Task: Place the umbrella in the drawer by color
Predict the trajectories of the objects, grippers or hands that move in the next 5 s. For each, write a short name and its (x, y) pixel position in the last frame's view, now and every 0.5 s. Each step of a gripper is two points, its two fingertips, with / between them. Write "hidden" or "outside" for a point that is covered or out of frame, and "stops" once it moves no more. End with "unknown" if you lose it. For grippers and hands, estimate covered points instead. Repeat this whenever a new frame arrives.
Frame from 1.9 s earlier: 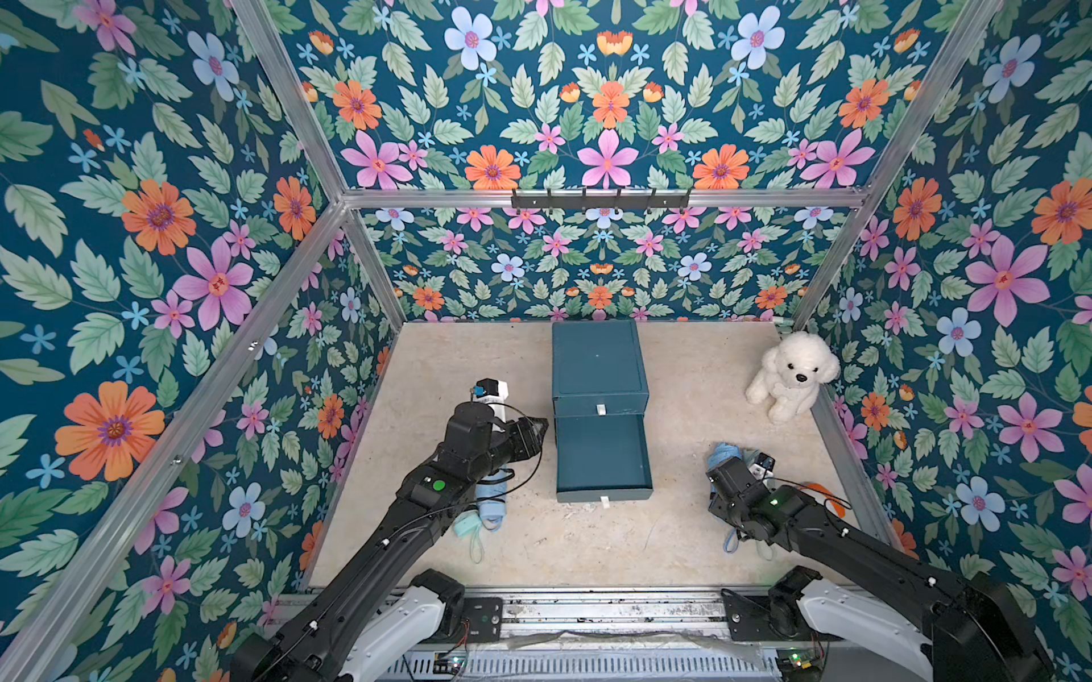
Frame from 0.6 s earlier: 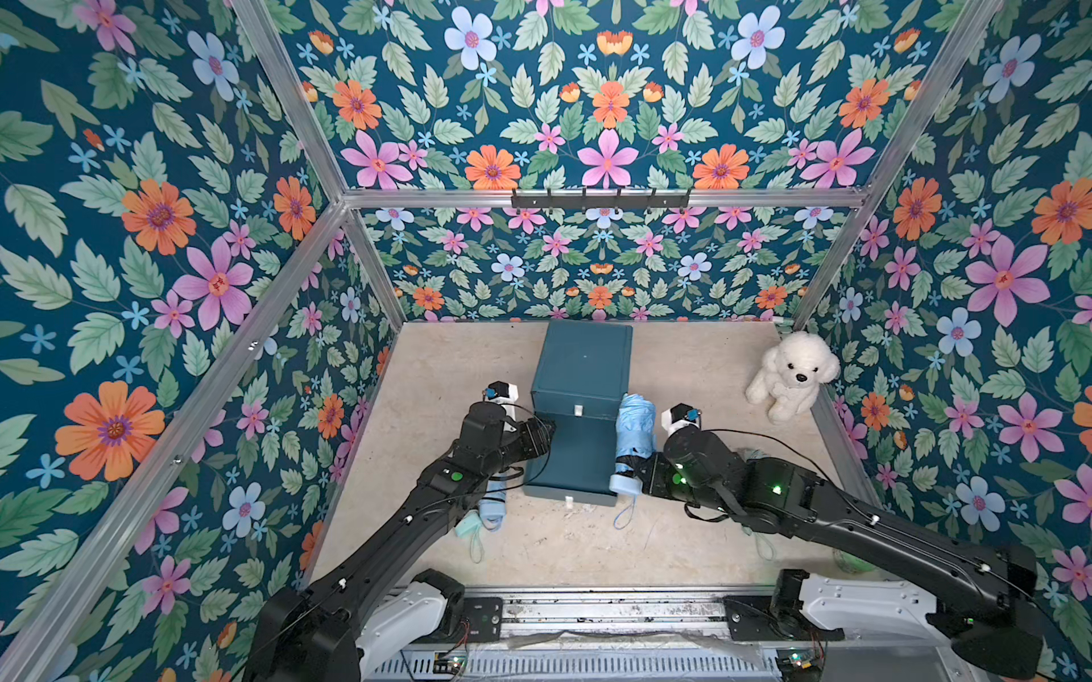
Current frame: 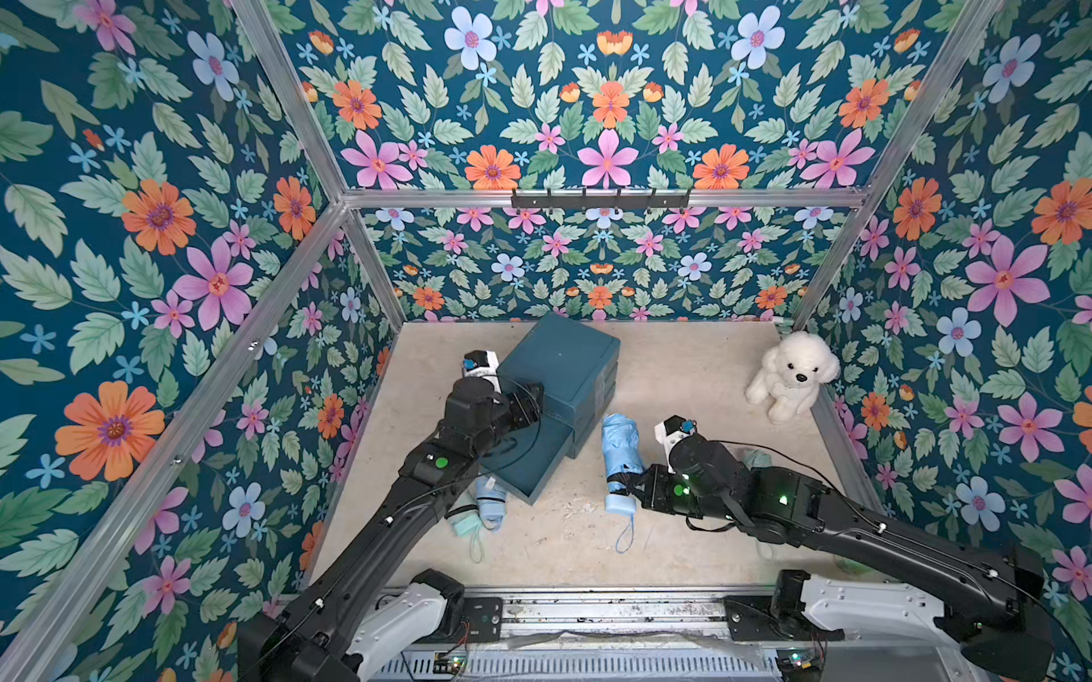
teal drawer cabinet: (560, 379) (561, 379) (578, 381) (599, 385) (618, 389) stops
teal middle drawer: (517, 447) (517, 447) (544, 458) (576, 469) (606, 479) (613, 470) (617, 462) stops
blue umbrella with black band: (621, 462) (595, 500) (576, 491) (578, 483) (591, 474) (589, 463) stops
light blue umbrella: (490, 486) (490, 486) (490, 486) (490, 486) (490, 486) (490, 486) (490, 486) (490, 486) (490, 486) (496, 474) (513, 442)
robot's left gripper: (513, 393)/(540, 385) (489, 356)/(519, 341) (518, 372)/(541, 363) (553, 389)/(574, 382) (568, 396)/(589, 391) (570, 396)/(590, 390) (569, 396)/(589, 390) (567, 399)/(589, 393) (482, 422)/(510, 409) (475, 480)/(496, 466) (488, 458)/(491, 456)
robot's right gripper: (627, 486)/(630, 487) (606, 524)/(609, 524) (578, 512)/(582, 512) (590, 499)/(593, 499) (600, 489)/(603, 490) (597, 471)/(600, 472) (592, 464)/(596, 465) (602, 455)/(623, 460) (605, 477)/(624, 478) (591, 488)/(610, 487) (583, 487)/(601, 486)

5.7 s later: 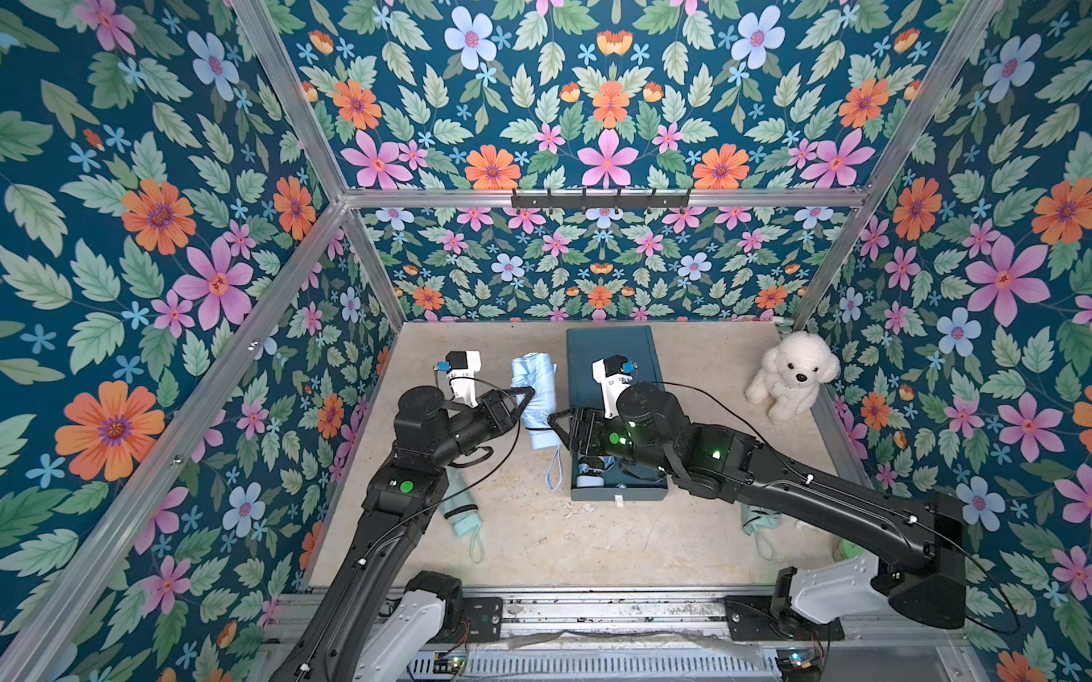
light blue umbrella: (536, 399) (552, 405) (582, 435) (617, 472) (627, 476) (632, 471) (635, 463) stops
robot's left gripper: (529, 390)/(532, 389) (548, 397)/(550, 396) (533, 403)/(551, 395) (554, 444)/(570, 440) (575, 452)/(576, 452) (574, 455)/(575, 455) (574, 456)/(576, 456) (575, 457)/(577, 457) (575, 456)/(577, 456) (575, 456)/(577, 456) (572, 456)/(590, 455)
robot's right gripper: (550, 419)/(574, 420) (561, 422)/(564, 422) (589, 451)/(595, 452) (618, 484)/(624, 488) (627, 490)/(633, 494) (635, 480)/(641, 486) (633, 467)/(638, 473) (637, 456)/(644, 463) (633, 459)/(648, 466) (632, 487)/(632, 487) (649, 485)/(650, 485)

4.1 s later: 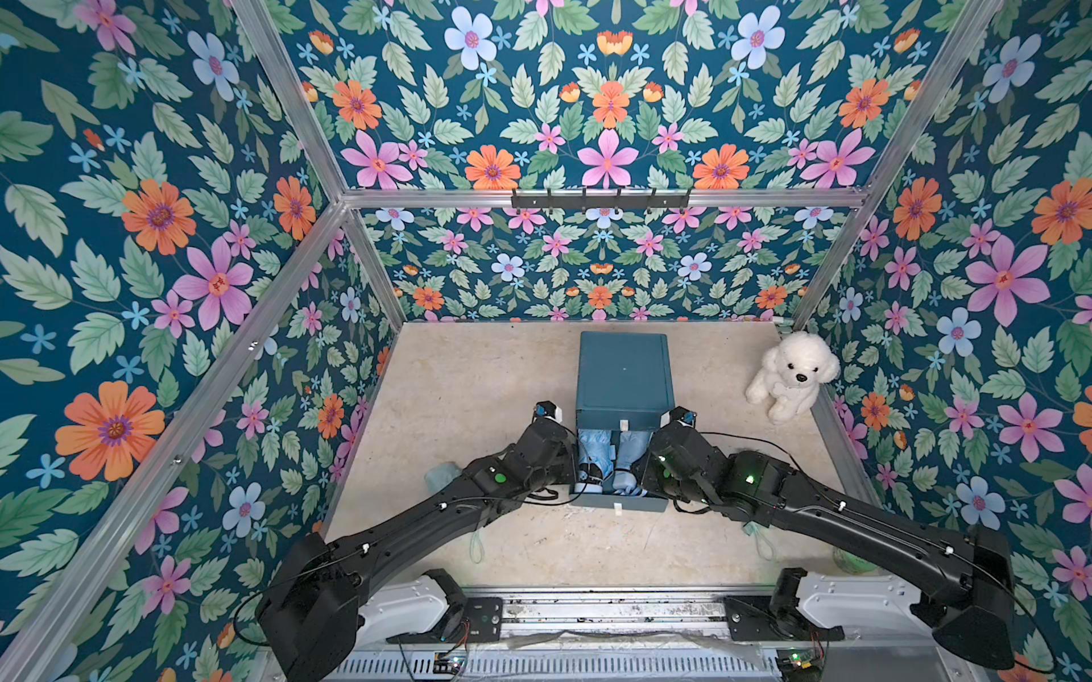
teal middle drawer: (619, 469) (619, 469) (619, 469) (619, 469) (621, 468) (625, 461) (627, 449) (624, 443) stops
robot's left gripper: (575, 456)/(576, 456) (575, 456)/(578, 456) (571, 453)/(592, 452) (549, 377)/(581, 372) (565, 383)/(592, 379) (568, 386)/(590, 384) stops
robot's right gripper: (632, 467)/(641, 471) (638, 488)/(639, 488) (648, 482)/(649, 483) (628, 531)/(646, 529) (607, 514)/(636, 514) (614, 499)/(638, 499) (608, 465)/(630, 464) (598, 449)/(622, 447) (596, 443)/(621, 440) (593, 444)/(620, 441) (629, 458)/(643, 463)

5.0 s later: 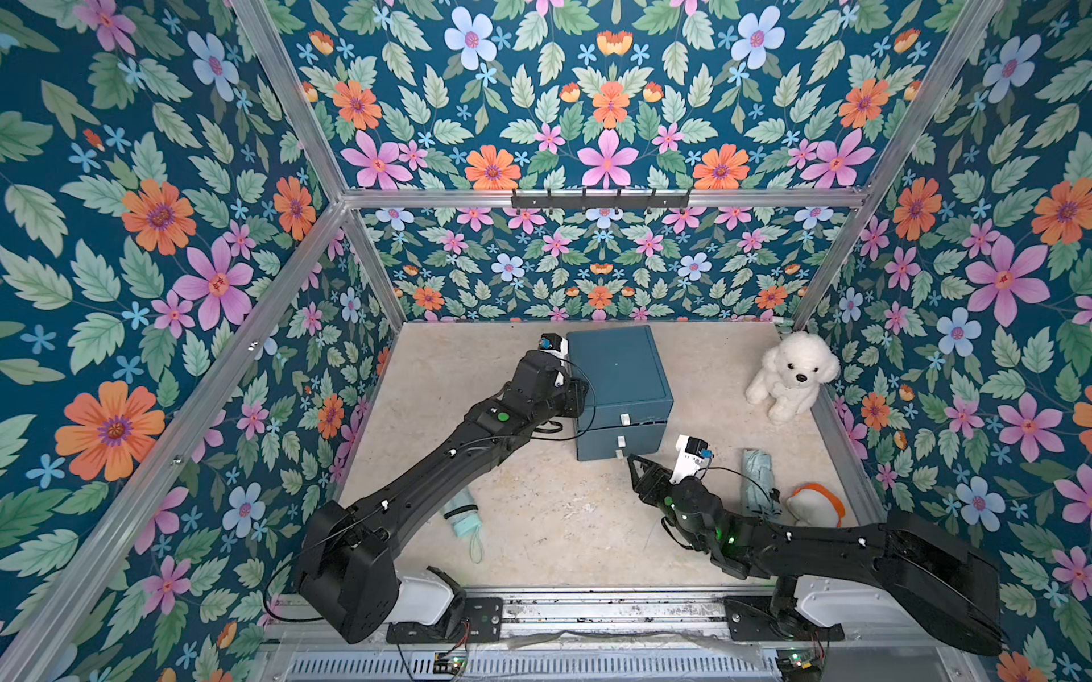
teal bottom drawer: (618, 452) (618, 452) (618, 454) (618, 462) (618, 471) (618, 478) (617, 484) stops
robot's left gripper: (566, 386)/(584, 387) (566, 386)/(584, 387) (564, 387)/(583, 387) (564, 387)/(582, 387) (568, 386)/(585, 386) (568, 387)/(585, 386) (569, 387)/(586, 386) (570, 387)/(586, 386) (560, 394)/(580, 392) (530, 396)/(554, 392) (536, 442)/(556, 438)
robot's right gripper: (629, 458)/(643, 463) (622, 458)/(629, 467) (618, 459)/(622, 467) (621, 454)/(621, 455) (623, 492)/(623, 493) (621, 508)/(621, 509) (620, 524)/(621, 525) (621, 532)/(622, 533) (623, 528)/(644, 537) (696, 493)/(722, 507) (736, 475)/(761, 492)

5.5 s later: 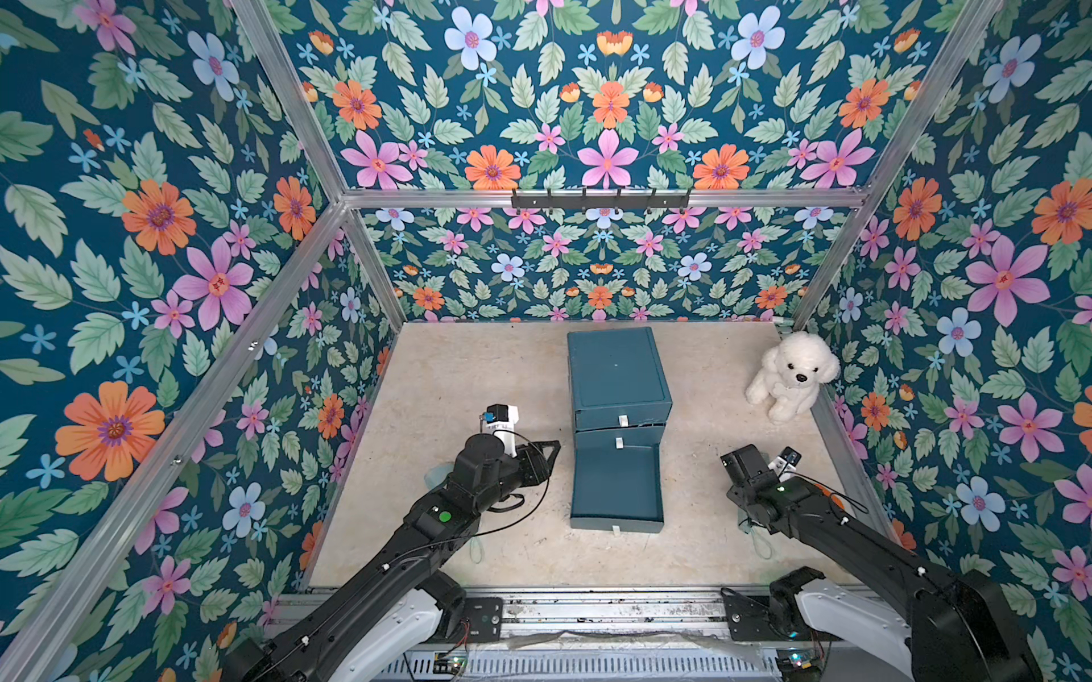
sage green umbrella: (754, 488) (717, 474) (689, 457) (653, 476) (629, 490) (619, 489) (610, 486) (601, 482) stops
robot's left gripper: (541, 447)/(559, 443) (541, 445)/(558, 441) (554, 460)/(570, 456) (561, 463)/(576, 460) (566, 475)/(581, 472) (576, 479)/(590, 477) (574, 478)/(588, 476) (574, 479)/(587, 477) (571, 479)/(585, 478) (537, 465)/(559, 457) (447, 501)/(473, 477)
robot's right gripper: (743, 490)/(761, 503) (715, 481)/(717, 482) (687, 465)/(689, 466) (657, 482)/(658, 482) (629, 495)/(631, 495) (621, 490)/(623, 491) (604, 478)/(605, 479) (593, 476)/(595, 476) (583, 481)/(586, 482) (591, 473)/(608, 477) (607, 482)/(623, 484)

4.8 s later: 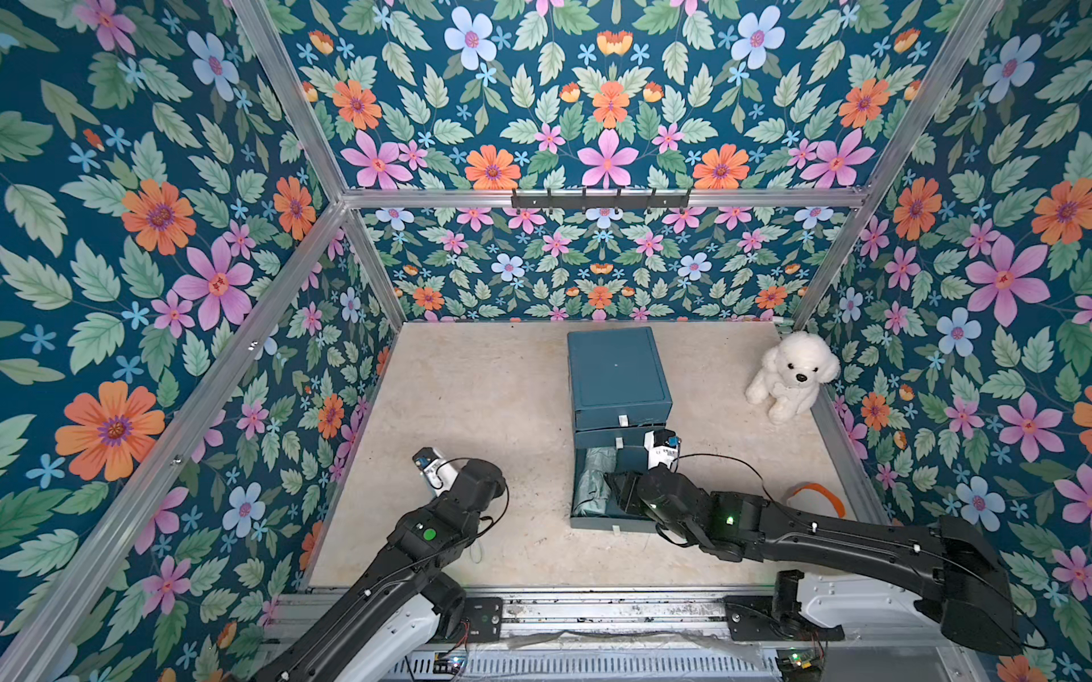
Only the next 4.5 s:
mint green umbrella: (454, 498) (454, 497) (462, 489) (492, 470) (522, 450) (547, 434) (559, 438) (590, 462) (615, 481) (621, 483)
robot's left gripper: (459, 488)/(485, 466) (445, 507)/(469, 481) (462, 488)/(466, 484) (481, 481)/(482, 479) (512, 431)/(513, 430) (543, 435)/(544, 434) (548, 435)/(549, 435) (537, 433)/(553, 428) (550, 466)/(567, 462) (560, 477)/(576, 473)
robot's right gripper: (610, 478)/(626, 480) (605, 488)/(621, 489) (608, 487)/(624, 488) (593, 483)/(608, 484) (546, 460)/(569, 462) (539, 455)/(553, 455) (551, 453)/(555, 453) (592, 491)/(596, 491) (614, 495)/(617, 498) (615, 495)/(618, 498)

